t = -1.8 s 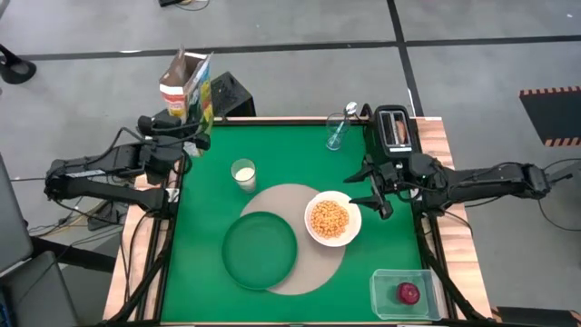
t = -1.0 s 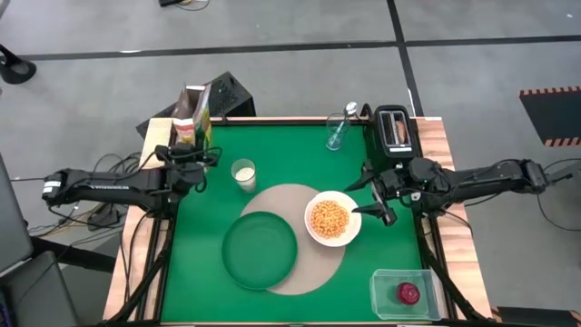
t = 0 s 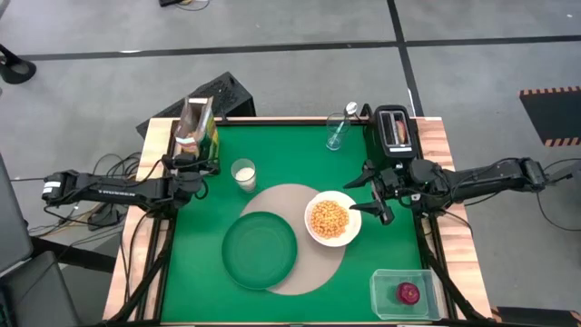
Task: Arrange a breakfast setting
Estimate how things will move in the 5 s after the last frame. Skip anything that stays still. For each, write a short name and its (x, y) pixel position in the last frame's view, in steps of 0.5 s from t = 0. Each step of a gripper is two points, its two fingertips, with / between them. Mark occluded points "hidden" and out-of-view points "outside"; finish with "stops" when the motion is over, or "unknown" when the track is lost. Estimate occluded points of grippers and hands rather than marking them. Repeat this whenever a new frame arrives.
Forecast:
robot's left gripper: (197, 144)/(203, 145) (192, 142)/(205, 144) (191, 130)/(207, 133) (195, 128)/(211, 133) (188, 125)/(212, 131) (183, 111)/(209, 119) (211, 119)/(227, 137) (232, 160)/(235, 185) (232, 184)/(229, 214) stops
robot's right gripper: (350, 207)/(343, 187) (350, 207)/(343, 187) (349, 207)/(343, 188) (349, 208)/(343, 189) (349, 208)/(343, 188) (349, 208)/(343, 188) (346, 196)/(343, 178) (356, 157)/(364, 142) (372, 137)/(386, 128) (387, 133)/(403, 127) (391, 131)/(407, 126)

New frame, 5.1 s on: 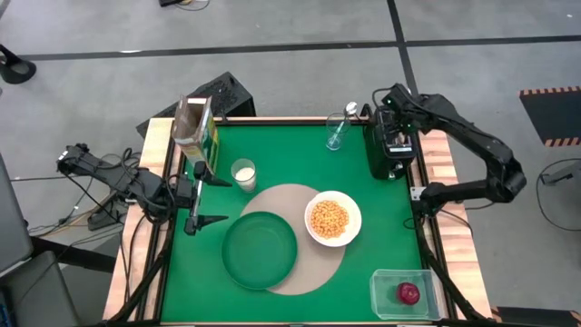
bagel half: (400, 132) (400, 132) (400, 132) (400, 132) (400, 132) (400, 132) (400, 132) (400, 132) (400, 130) (398, 123) (390, 117)
robot's right gripper: (392, 131)/(407, 126) (395, 131)/(403, 128) (398, 132)/(406, 129) (398, 132)/(404, 130) (399, 127)/(404, 125) (395, 124)/(405, 120) (399, 124)/(406, 121) (401, 125)/(405, 124) (402, 121)/(404, 121) (403, 113)/(405, 111) (395, 102)/(397, 101)

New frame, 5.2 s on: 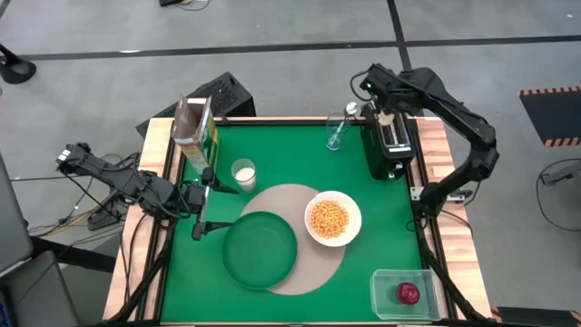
bagel half: (386, 115) (345, 144) (304, 173) (275, 220) (257, 252) stops
robot's left gripper: (239, 194)/(234, 224) (238, 193)/(235, 222) (236, 191)/(235, 220) (235, 198)/(232, 227) (234, 204)/(229, 234) (234, 204)/(229, 234) (234, 204)/(229, 234) (234, 204)/(229, 234) (234, 205)/(229, 234) (234, 205)/(229, 235) (241, 216)/(236, 246)
robot's right gripper: (390, 103)/(393, 102) (361, 120)/(363, 118) (312, 166)/(313, 164) (270, 220)/(271, 217) (257, 243)/(257, 241) (258, 241)/(259, 239) (258, 242)/(259, 239) (257, 244)/(259, 237) (255, 245)/(258, 236) (271, 255)/(272, 245) (299, 264)/(300, 252)

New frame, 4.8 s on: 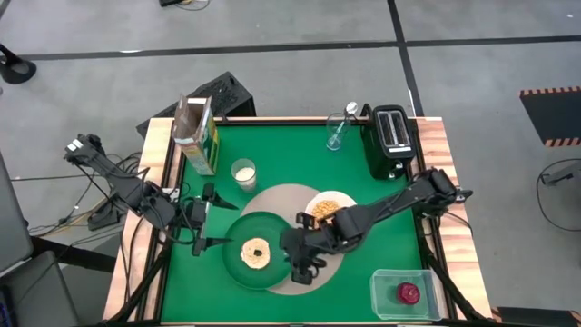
robot's left gripper: (238, 210)/(233, 239) (244, 222)/(239, 252) (240, 229)/(235, 259) (239, 231)/(233, 262) stops
robot's right gripper: (286, 261)/(288, 249) (315, 266)/(317, 256) (348, 259)/(353, 252) (381, 265)/(386, 259) (405, 267)/(411, 264) (405, 281)/(415, 275) (409, 288)/(427, 279) (404, 293)/(421, 282) stops

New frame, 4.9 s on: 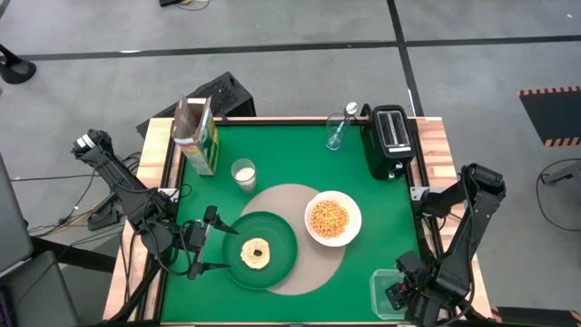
red apple: (408, 293) hidden hidden hidden hidden (364, 273) (318, 243) (310, 227) (303, 210) (296, 193) (293, 195)
robot's left gripper: (239, 235)/(231, 266) (239, 235)/(231, 266) (239, 235)/(231, 266) (239, 235)/(231, 266) (239, 235)/(231, 266) (239, 235)/(231, 266) (238, 235)/(231, 265) (237, 229)/(229, 259) (233, 224)/(227, 254) stops
robot's right gripper: (401, 292)/(424, 282) (400, 296)/(422, 286) (395, 299)/(417, 290) (399, 298)/(418, 291) (400, 296)/(417, 286) (361, 280)/(373, 265) (319, 252)/(325, 233) (299, 207)/(305, 190) (295, 191)/(302, 175) (295, 201)/(301, 186) (291, 204)/(296, 188)

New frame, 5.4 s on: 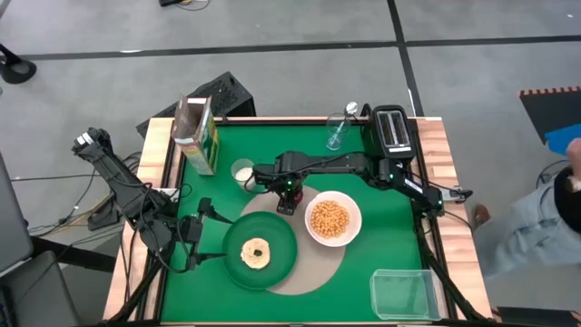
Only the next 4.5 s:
robot's right gripper: (290, 206)/(296, 188) (290, 206)/(296, 188) (295, 207)/(302, 188) (291, 205)/(297, 185) (293, 188)/(299, 166) (311, 161)/(322, 140) (336, 137)/(353, 122) (333, 133)/(352, 122) (342, 123)/(360, 113) (349, 108)/(368, 103)

